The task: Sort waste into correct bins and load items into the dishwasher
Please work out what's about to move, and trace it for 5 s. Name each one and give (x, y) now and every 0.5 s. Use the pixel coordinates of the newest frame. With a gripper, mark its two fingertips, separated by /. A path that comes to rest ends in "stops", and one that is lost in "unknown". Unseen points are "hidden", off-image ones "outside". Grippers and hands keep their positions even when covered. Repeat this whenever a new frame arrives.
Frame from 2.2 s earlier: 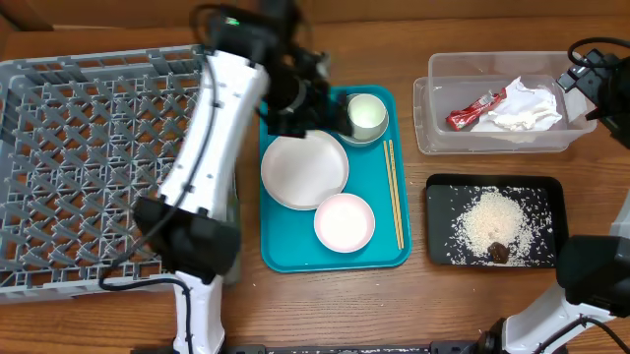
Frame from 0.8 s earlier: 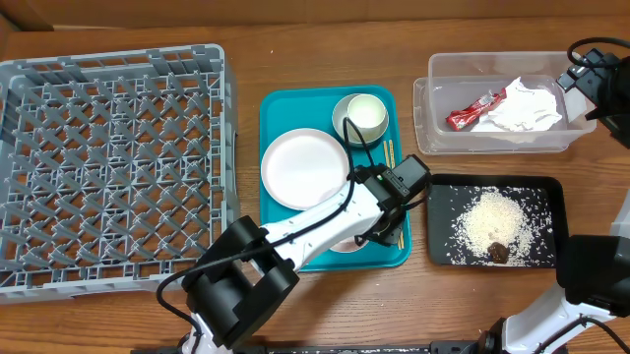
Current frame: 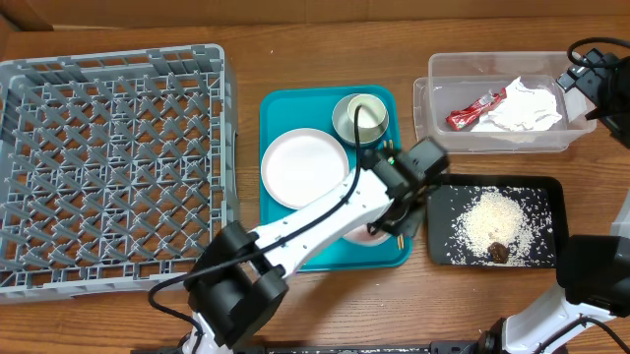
small pink bowl: (366, 215) (259, 99) (209, 98) (158, 97) (116, 98) (104, 109) (101, 111) (112, 117) stops
robot's left gripper: (394, 227)/(394, 227) (281, 87)/(281, 87) (102, 69)/(102, 69) (119, 77)/(119, 77) (104, 98)/(104, 97) (79, 113)/(82, 104) (76, 79)/(76, 79) (93, 117)/(93, 117) (103, 71)/(111, 62) (235, 74)/(266, 54) (262, 135)/(317, 138)

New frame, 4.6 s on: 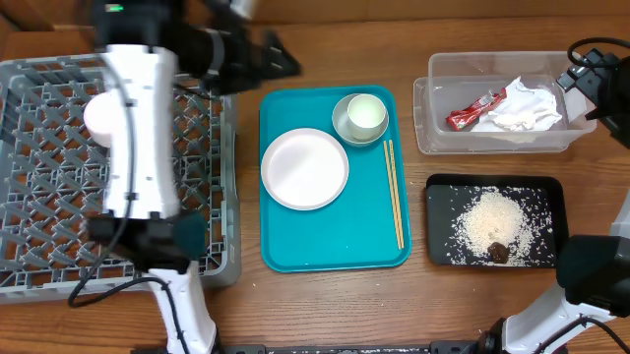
robot's left gripper: (262, 84)/(300, 70) (251, 154)/(308, 158) (262, 168)/(313, 166) (268, 160)/(318, 158) (271, 150)/(321, 145) (277, 152)/(328, 152) (339, 143)/(382, 156) (343, 88)/(387, 114) (375, 99)/(400, 122) (375, 124)/(386, 134) (368, 121)/(376, 129)
robot's right gripper: (568, 96)/(616, 135) (568, 96)/(616, 135) (568, 96)/(616, 135) (568, 95)/(616, 133) (445, 65)/(489, 87) (402, 61)/(453, 70) (449, 55)/(498, 74) stops

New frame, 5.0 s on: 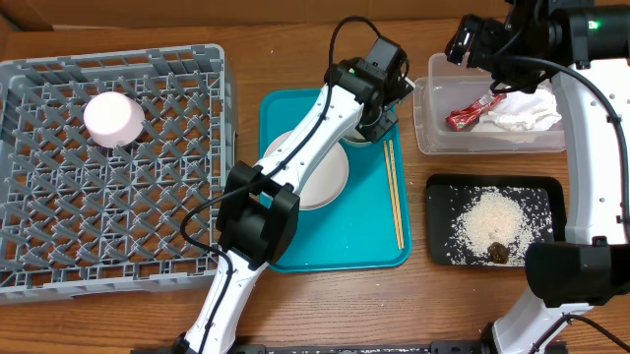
white cup: (366, 116) hidden (235, 80) (177, 121) (122, 162) (136, 165) (125, 178) (119, 183) (117, 196) (114, 202) (112, 205)
robot's left gripper: (368, 121)/(376, 129) (372, 126)/(372, 126) (299, 61)/(299, 61) (153, 107)/(153, 107) (117, 139)/(117, 139) (121, 151)/(121, 151) (111, 170)/(110, 168) (100, 185)/(99, 178) (75, 192)/(75, 192) (110, 191)/(110, 191) (90, 169)/(90, 168)

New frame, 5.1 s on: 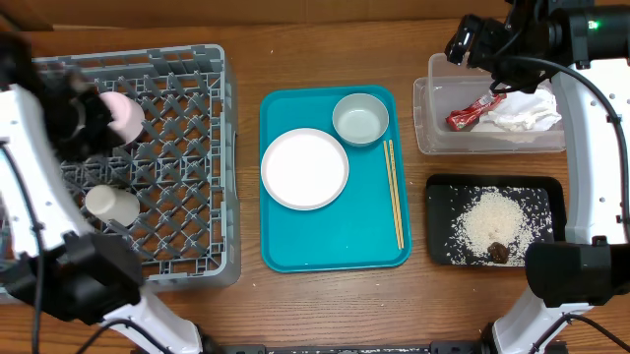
grey bowl: (360, 120) (360, 120) (360, 120) hidden (337, 74) (186, 59) (96, 79) (44, 155) (47, 146) (59, 147) (63, 158)
robot's left gripper: (128, 141)/(128, 141) (309, 99)/(354, 113) (370, 115)/(394, 143) (378, 141)/(386, 151) (373, 89)/(373, 89) (195, 40)/(195, 40) (99, 67)/(100, 67) (32, 135)/(32, 135) (27, 144)/(27, 144) (53, 142)/(53, 142) (53, 154)/(52, 154)

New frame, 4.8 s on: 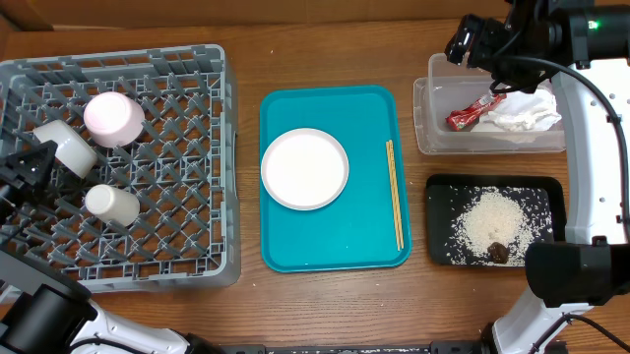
grey bowl: (65, 148) (60, 168) (56, 185) (56, 185) (54, 191) stops
robot's left gripper: (55, 144)/(55, 144) (54, 178)/(44, 162) (68, 216)/(58, 176) (5, 175)/(5, 175) (50, 189)/(50, 189) (40, 174)/(40, 174) (158, 93)/(180, 69) (307, 152)/(345, 161) (329, 184)/(355, 196) (333, 183)/(353, 194) (334, 191)/(334, 191)

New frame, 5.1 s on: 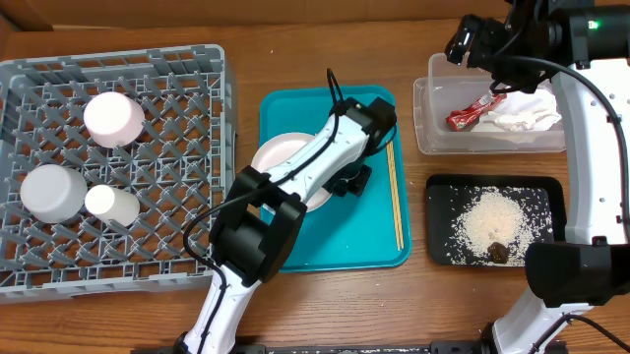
pale pink plate: (294, 173) (246, 116) (198, 59) (196, 61) (200, 72) (208, 91) (215, 106) stops
robot's left gripper: (332, 191)/(332, 191) (335, 99)/(335, 99) (218, 47)/(218, 47) (212, 49)/(212, 49) (204, 58)/(204, 58) (211, 76)/(211, 76) (189, 93)/(209, 82) (142, 56)/(169, 43) (295, 104)/(335, 101) (367, 176)/(401, 174) (360, 176)/(388, 172)

